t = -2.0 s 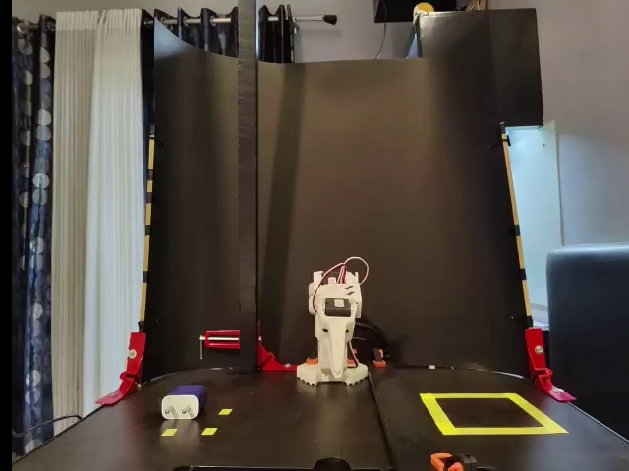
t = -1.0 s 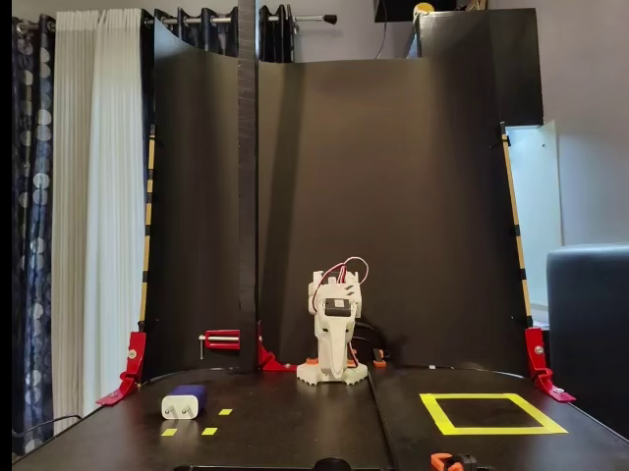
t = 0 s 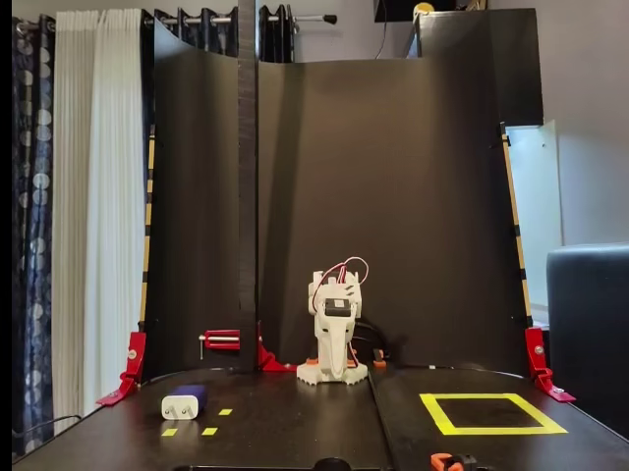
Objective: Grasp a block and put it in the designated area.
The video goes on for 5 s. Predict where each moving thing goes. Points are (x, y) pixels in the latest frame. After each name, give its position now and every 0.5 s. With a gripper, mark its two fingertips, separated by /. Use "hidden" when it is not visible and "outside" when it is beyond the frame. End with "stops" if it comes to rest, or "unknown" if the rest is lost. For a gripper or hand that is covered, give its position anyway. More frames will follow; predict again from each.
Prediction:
gripper: (341, 378)/(341, 378) (341, 378)/(341, 378) (341, 377)/(341, 377) (324, 364)/(324, 364) (306, 336)/(306, 336) (284, 338)/(284, 338) (246, 341)/(246, 341) (207, 357)/(207, 357) (173, 370)/(173, 370) (169, 375)/(170, 375) (160, 379)/(203, 385)

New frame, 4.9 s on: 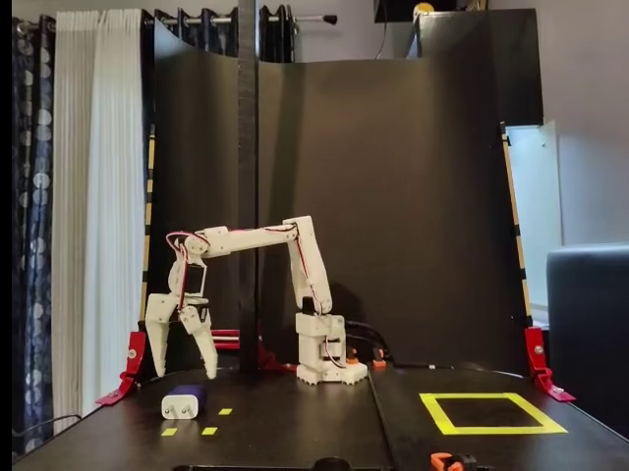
purple and white charger block: (184, 402) (184, 402) (184, 402) (180, 402) (179, 402) (191, 382) (207, 357) (225, 371) (277, 379) (369, 380) (428, 376)
gripper: (161, 379)/(197, 383) (165, 389)/(211, 393) (164, 410)/(210, 412) (163, 416)/(201, 417) (163, 417)/(188, 418) (178, 398)/(203, 397) (193, 368)/(218, 368) (211, 381)/(237, 382) (268, 392)/(295, 394) (354, 392)/(383, 393) (415, 385)/(444, 386)

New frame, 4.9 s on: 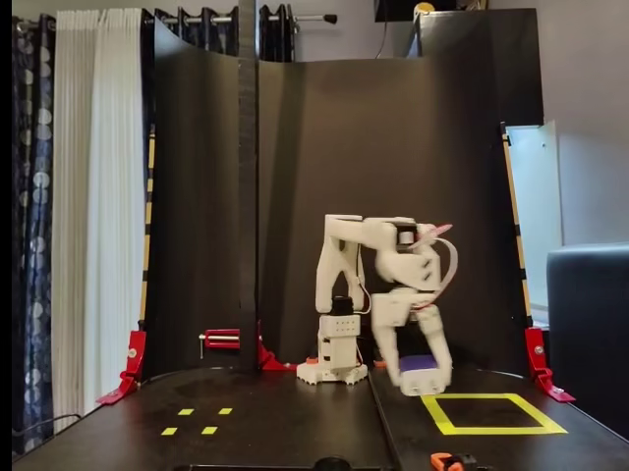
purple and white charger block: (420, 376) (460, 376) (467, 385) (474, 393) (479, 400) stops
gripper: (407, 387)/(435, 387) (445, 387)/(472, 388) (460, 394)/(487, 395) (462, 409)/(488, 411) (459, 419)/(485, 422) (457, 417)/(492, 422) (454, 410)/(508, 418) (452, 375)/(507, 380) (444, 339)/(498, 338) (441, 329)/(460, 328) (431, 318)/(431, 318)

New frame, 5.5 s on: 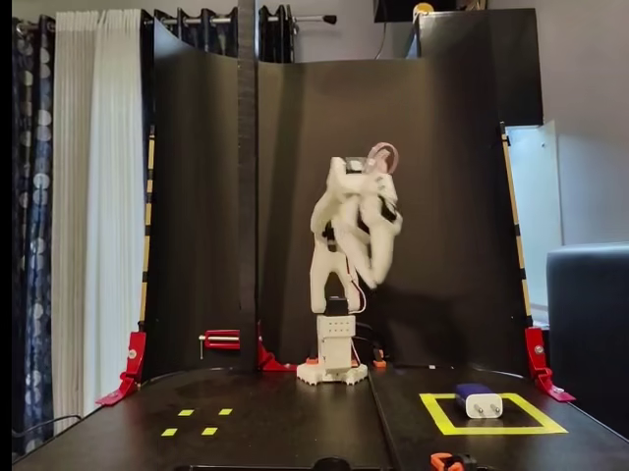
gripper: (377, 287)/(377, 287) (349, 270)/(349, 270) (343, 282)/(343, 282) (341, 304)/(341, 304) (343, 336)/(343, 336) (341, 353)/(341, 353) (342, 372)/(342, 372) (341, 377)/(341, 377) (337, 377)/(337, 377) stops

